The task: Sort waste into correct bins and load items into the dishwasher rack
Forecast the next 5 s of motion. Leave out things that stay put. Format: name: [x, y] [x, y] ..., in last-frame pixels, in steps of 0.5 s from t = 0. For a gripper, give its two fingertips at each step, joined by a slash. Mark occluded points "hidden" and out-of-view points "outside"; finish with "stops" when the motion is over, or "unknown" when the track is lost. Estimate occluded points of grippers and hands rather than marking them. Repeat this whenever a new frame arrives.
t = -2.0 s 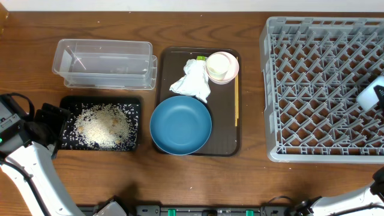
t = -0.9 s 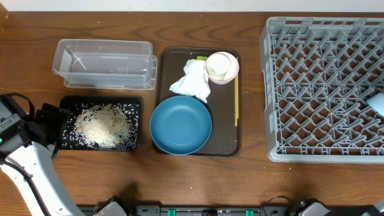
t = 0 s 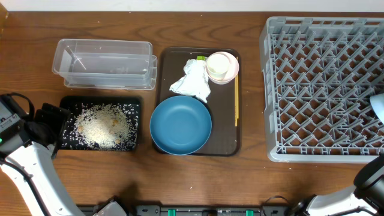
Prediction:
light blue bowl: [383, 108] [383, 108] [383, 108] [381, 111] [375, 117] hidden hidden hidden [376, 116] stops
robot's right gripper: outside outside outside outside [379, 105]/[379, 105] [314, 48]/[333, 58] [237, 49]/[263, 46] [199, 49]/[215, 44] [191, 72]/[202, 68] [191, 71]/[203, 65] [203, 60]/[215, 56]

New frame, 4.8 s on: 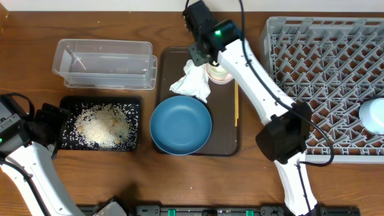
white cup: [218, 65] [218, 65] hidden hidden [362, 50] [369, 53] [372, 59] [369, 67] [365, 75] stops
robot's right gripper: [199, 56]/[211, 50] [204, 71]/[215, 66] [209, 72]/[210, 72] [220, 48]/[220, 48] [330, 33]/[330, 33] outside [368, 52]/[368, 52] [376, 68]/[375, 69] outside outside [379, 72]/[379, 72]

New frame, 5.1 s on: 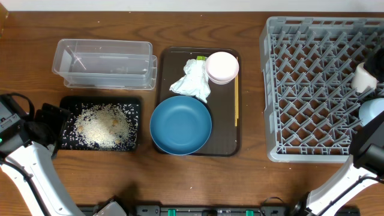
pink bowl: [222, 68] [222, 68] [222, 68] [222, 68] [222, 68] [222, 68] [222, 68] [222, 68] hidden [266, 42] [355, 49]
robot's right gripper: [381, 75]/[381, 75] [379, 56]/[379, 56] [372, 67]/[372, 67] outside [366, 22]/[375, 34] [224, 52]/[251, 46] [196, 77]/[215, 66] [208, 85]/[217, 79] [215, 80]/[216, 80] [240, 46]/[240, 46] [350, 44]/[350, 44]

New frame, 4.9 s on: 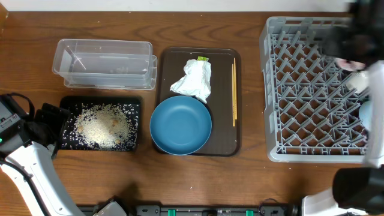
pink bowl: [351, 55] [371, 25] [358, 18] [355, 30] [353, 28] [351, 26] hidden hidden hidden [352, 26] [355, 23]
robot's right gripper: [336, 43]/[336, 43] [362, 21]/[362, 21] [347, 19]/[347, 19] [351, 24]/[351, 25] [367, 26]/[366, 28] outside/[365, 9] [306, 26]/[334, 30] [311, 17]/[345, 12] [318, 27]/[341, 24] [328, 32]/[344, 30] [339, 33]/[339, 33]

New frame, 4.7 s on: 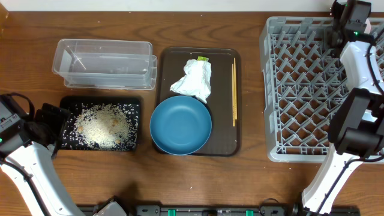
pink bowl: [352, 26] [358, 21] [363, 16] [359, 16] [347, 22] [349, 26] [362, 30] [352, 29] [344, 28] stops
robot's right gripper: [333, 35]/[346, 33] [340, 30]/[340, 30] [353, 8]/[353, 8] [359, 17]/[359, 17] [345, 26]/[345, 26] [354, 29]/[354, 29] [373, 26]/[372, 27] outside/[383, 23] outside outside/[351, 9] [327, 13]/[358, 15]

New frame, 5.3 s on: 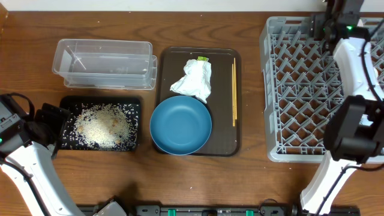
pink bowl: [344, 28] [344, 28] [347, 26] [359, 18] [355, 16] [349, 21] [349, 22] [354, 23] [350, 21] [349, 28] [350, 36]
robot's right gripper: [316, 22]/[340, 21] [323, 29]/[339, 28] [326, 32]/[326, 32] [341, 10]/[341, 10] [356, 16]/[356, 16] [344, 24]/[344, 24] [353, 21]/[353, 21] [365, 24]/[365, 24] [349, 18]/[349, 18] [345, 25]/[345, 27] [368, 17]/[373, 33]

